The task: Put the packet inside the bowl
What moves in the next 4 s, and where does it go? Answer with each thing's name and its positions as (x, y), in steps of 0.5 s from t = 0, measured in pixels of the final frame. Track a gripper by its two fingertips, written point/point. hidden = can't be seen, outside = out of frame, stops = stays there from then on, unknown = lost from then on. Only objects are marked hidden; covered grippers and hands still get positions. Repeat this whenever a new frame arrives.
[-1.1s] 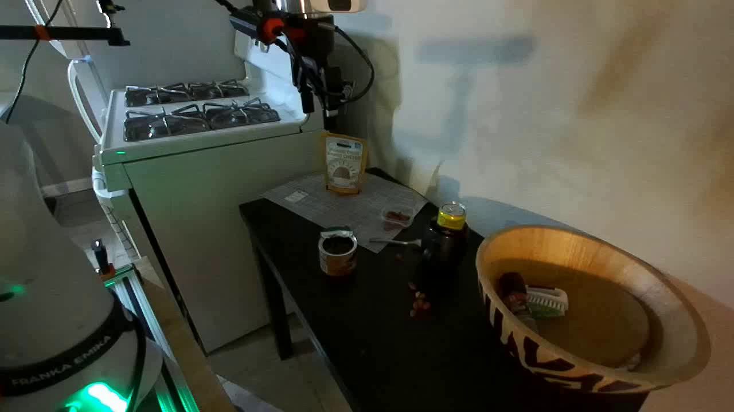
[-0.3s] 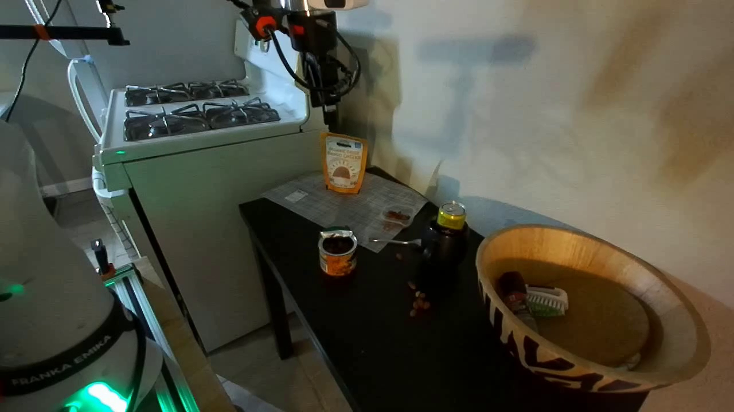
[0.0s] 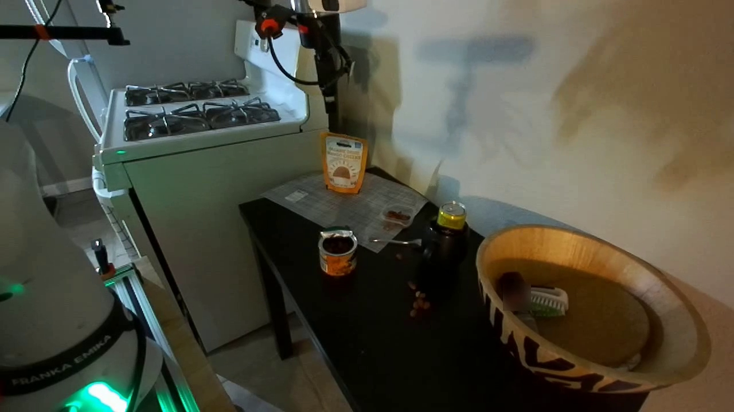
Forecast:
orange and white dried mango packet: (344, 164) (344, 164) (344, 164) (344, 164) (347, 161) (370, 139) (424, 129) (549, 169) (686, 250)
gripper: (333, 113)/(329, 98) (344, 127)/(352, 113) (344, 142)/(351, 133) (348, 145)/(350, 142) (350, 142)/(350, 142) (372, 113)/(373, 112) (426, 91)/(427, 91) (556, 92)/(558, 91) outside

